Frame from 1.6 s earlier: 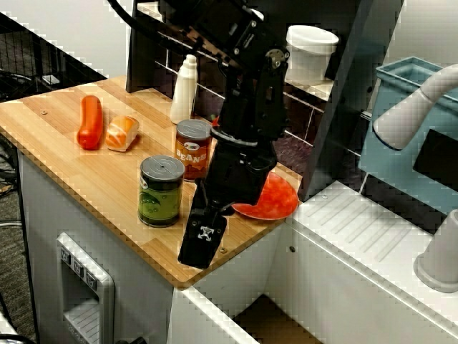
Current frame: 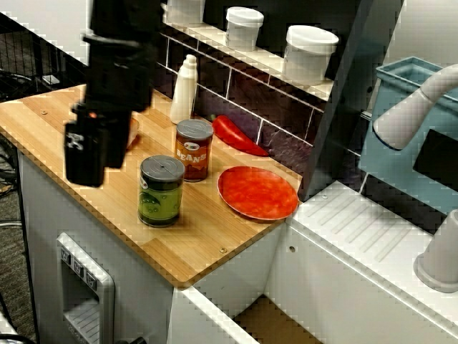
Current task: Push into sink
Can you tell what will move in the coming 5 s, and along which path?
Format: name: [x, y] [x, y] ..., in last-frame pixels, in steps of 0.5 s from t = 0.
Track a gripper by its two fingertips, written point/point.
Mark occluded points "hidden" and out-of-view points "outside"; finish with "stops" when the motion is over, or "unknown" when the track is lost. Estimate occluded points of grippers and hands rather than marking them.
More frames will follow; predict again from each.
green can: [161, 191] [161, 191] [161, 191] [168, 192] [188, 197] [196, 199] [203, 202] [211, 205] [219, 207] stops
black robot gripper: [84, 185]/[111, 166] [63, 176]/[89, 153] [76, 199]/[100, 172] [118, 224]/[139, 196] [141, 231]/[161, 203] [150, 233]/[169, 205] [159, 235]/[178, 207] [168, 238]/[186, 209] [173, 247]/[191, 216] [164, 236]/[180, 206] [149, 218]/[165, 192]

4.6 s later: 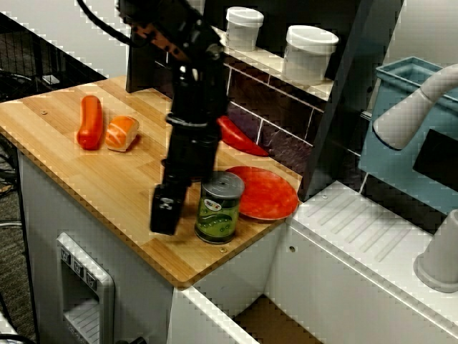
green can: [219, 207] [221, 208] [232, 211] [243, 214] [264, 273] [274, 327] [281, 319] [284, 315] stops
black robot gripper: [162, 234]/[178, 204] [154, 220]/[169, 194] [177, 232]/[191, 205] [201, 244]/[214, 215] [216, 256]/[228, 225] [214, 255]/[226, 224] [212, 253]/[224, 222] stops

